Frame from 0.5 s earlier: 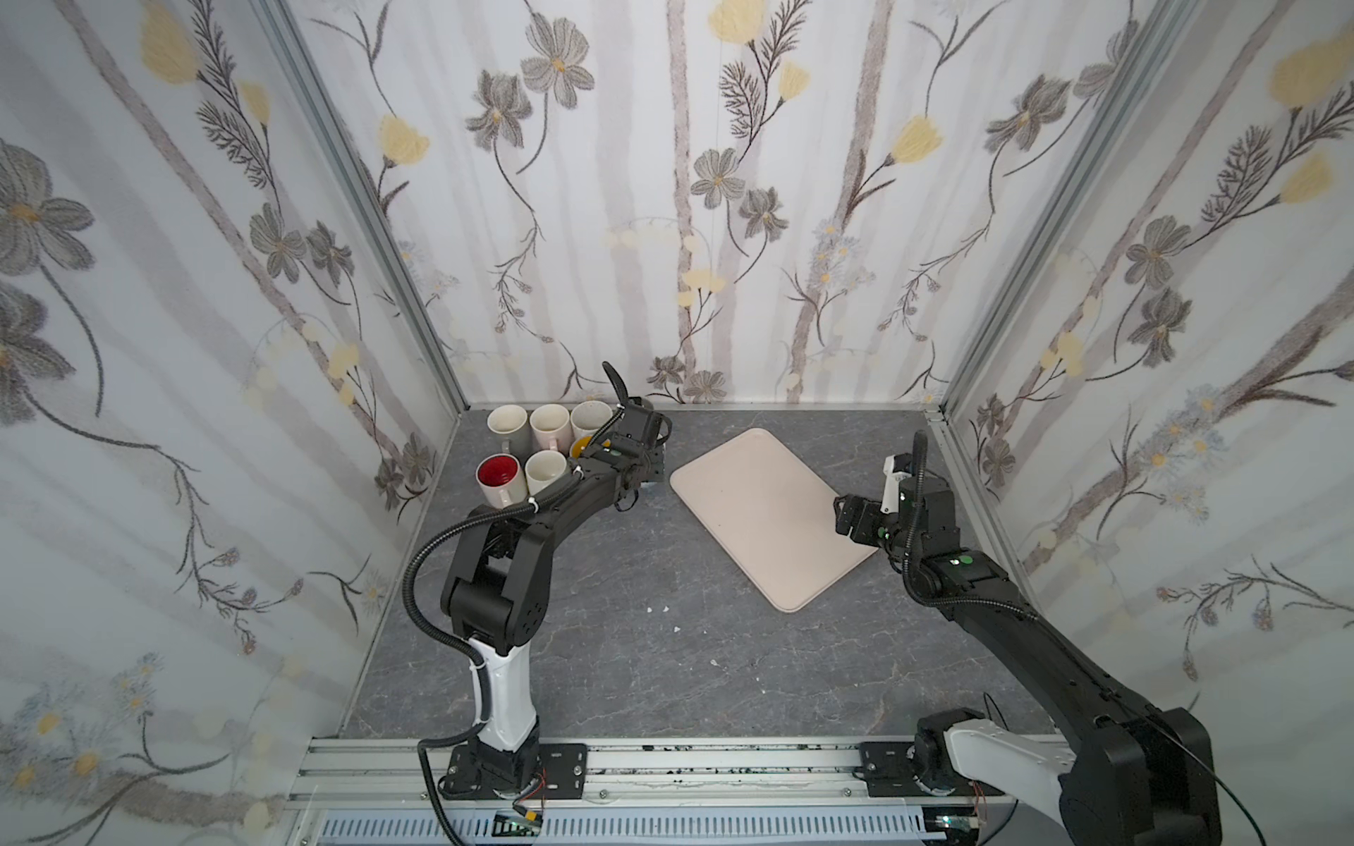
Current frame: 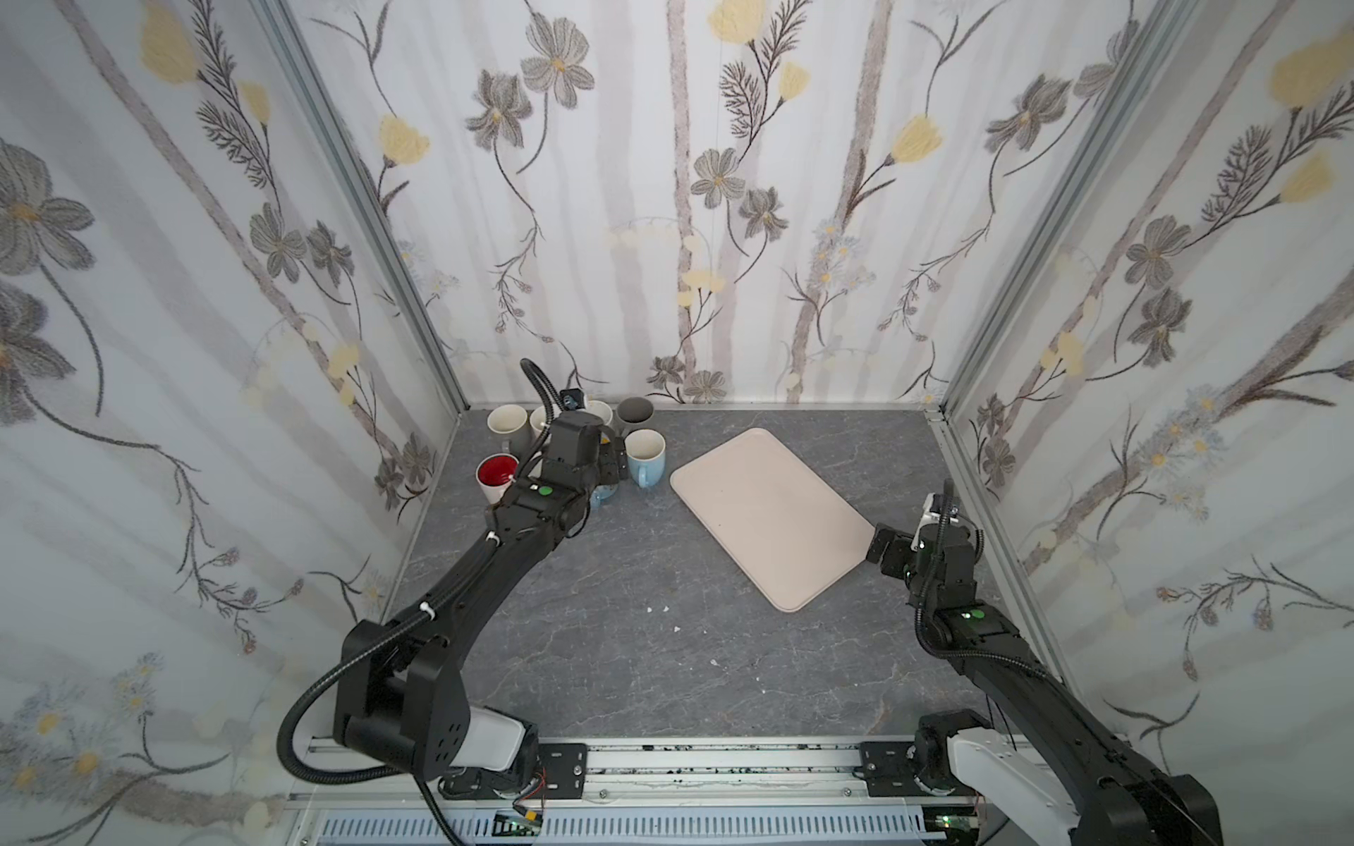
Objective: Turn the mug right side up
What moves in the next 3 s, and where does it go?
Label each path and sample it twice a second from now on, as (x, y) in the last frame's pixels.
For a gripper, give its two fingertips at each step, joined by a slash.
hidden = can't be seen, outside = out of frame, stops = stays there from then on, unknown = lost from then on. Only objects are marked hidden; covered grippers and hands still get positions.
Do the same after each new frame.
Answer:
robot's left gripper: (573, 451)/(619, 447) (497, 505)/(555, 490) (485, 556)/(539, 536) (493, 534)/(544, 517) (502, 514)/(553, 502) (515, 515)/(567, 509) unknown

